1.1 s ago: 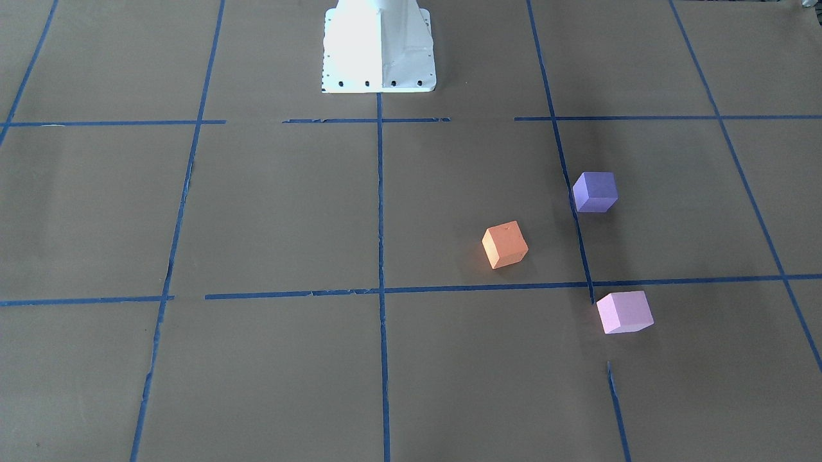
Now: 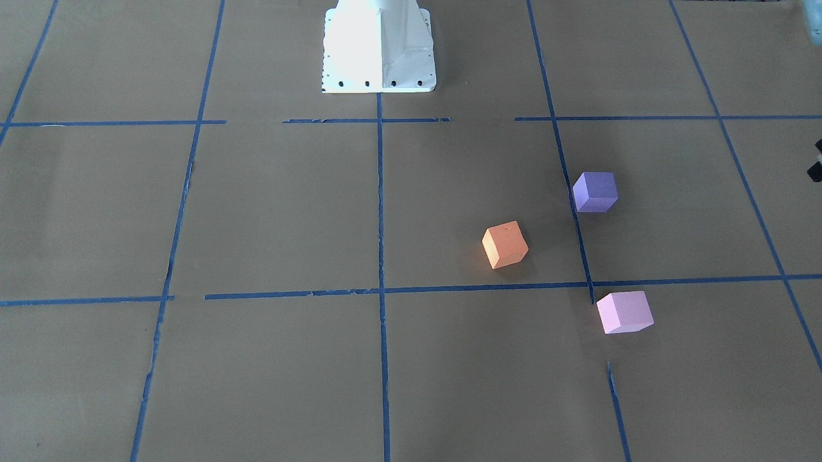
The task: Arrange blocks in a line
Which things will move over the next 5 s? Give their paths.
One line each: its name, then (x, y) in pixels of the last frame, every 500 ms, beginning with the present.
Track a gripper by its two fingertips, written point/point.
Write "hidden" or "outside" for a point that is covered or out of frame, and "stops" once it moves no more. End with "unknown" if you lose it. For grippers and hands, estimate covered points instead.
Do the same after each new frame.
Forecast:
orange block: (505, 244) (505, 244) (505, 244) (505, 244) (505, 244) (505, 244) (505, 244) (511, 244) (520, 244) (554, 248) (604, 256)
black robot gripper: (812, 177)/(821, 177) (651, 187)/(704, 189) (583, 202)/(632, 204) (522, 217)/(564, 219) (493, 229)/(530, 231) (493, 237)/(526, 239) (492, 246)/(523, 248) (498, 248)/(528, 249) (509, 246)/(539, 246) (543, 248)/(574, 247) (592, 255)/(626, 253)

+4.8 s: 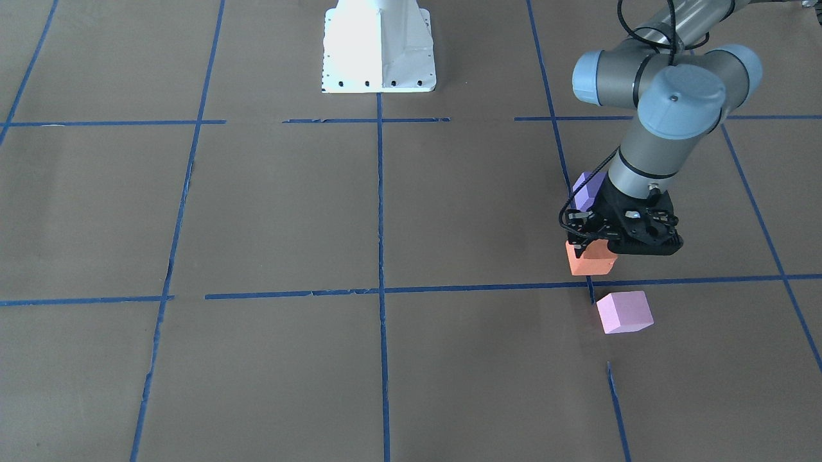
orange block: (591, 254) (625, 259) (623, 255) (618, 251) (614, 247) (608, 244) stops
black robot gripper: (578, 253)/(613, 250) (613, 259)/(646, 256) (612, 256)/(645, 254) (608, 253)/(640, 250) (603, 249)/(636, 247) (598, 245)/(632, 245) (594, 240)/(630, 242) (591, 234)/(632, 236) outside outside outside

